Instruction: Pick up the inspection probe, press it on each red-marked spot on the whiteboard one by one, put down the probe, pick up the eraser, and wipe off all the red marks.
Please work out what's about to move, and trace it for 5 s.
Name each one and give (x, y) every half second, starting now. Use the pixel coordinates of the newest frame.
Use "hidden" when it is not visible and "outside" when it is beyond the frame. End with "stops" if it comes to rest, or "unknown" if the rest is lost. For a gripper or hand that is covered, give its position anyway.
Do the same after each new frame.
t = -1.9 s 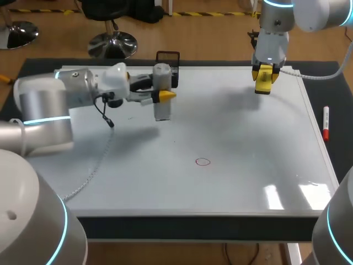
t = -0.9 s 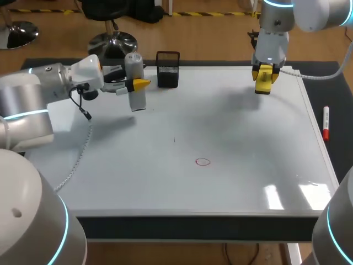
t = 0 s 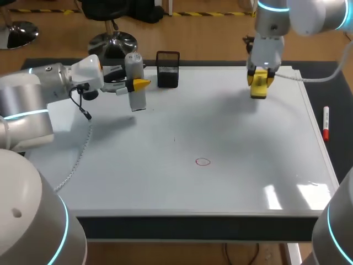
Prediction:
yellow whiteboard eraser: (259, 83) (235, 103) (218, 119) (200, 136) (183, 153) (187, 158) (191, 163) (199, 163) (209, 164) (216, 162) (221, 155)
robot's right gripper: (260, 84) (234, 103) (209, 116) (187, 139) (182, 151) (185, 159) (191, 162) (199, 163) (210, 164) (218, 163) (219, 155)

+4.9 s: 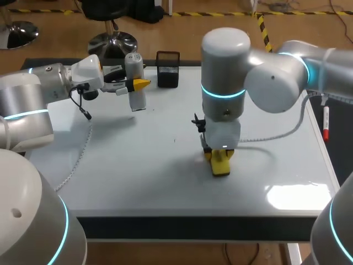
yellow whiteboard eraser: (220, 159) (225, 141) (236, 125) (240, 106) (235, 89) (226, 79) (219, 77) (217, 79) stops
robot's right gripper: (219, 158) (225, 140) (235, 125) (241, 105) (235, 88) (226, 79) (220, 76) (217, 79) (218, 80) (222, 71) (239, 58)

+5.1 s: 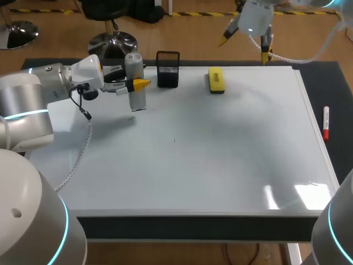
white cylindrical inspection probe: (136, 82) (136, 82) (136, 82) (136, 82) (136, 82) (137, 82) (140, 65) (148, 44) (157, 28) (162, 30) (166, 37)
robot's left gripper: (143, 73) (143, 73) (143, 73) (143, 73) (143, 73) (143, 73) (148, 58) (155, 30) (165, 18) (173, 21) (176, 29)
robot's right gripper: (242, 55) (260, 44) (276, 34) (284, 34) (287, 37) stops

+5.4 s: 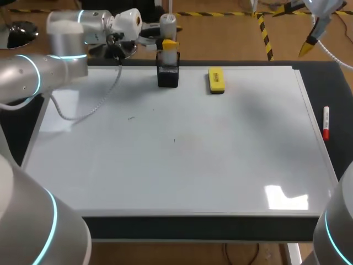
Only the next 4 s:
white cylindrical inspection probe: (169, 42) (169, 50) (169, 54) (169, 56) stops
robot's left gripper: (176, 35) (176, 42) (176, 46) (176, 48) (176, 49) (175, 45) (165, 37) (152, 36) (140, 43)

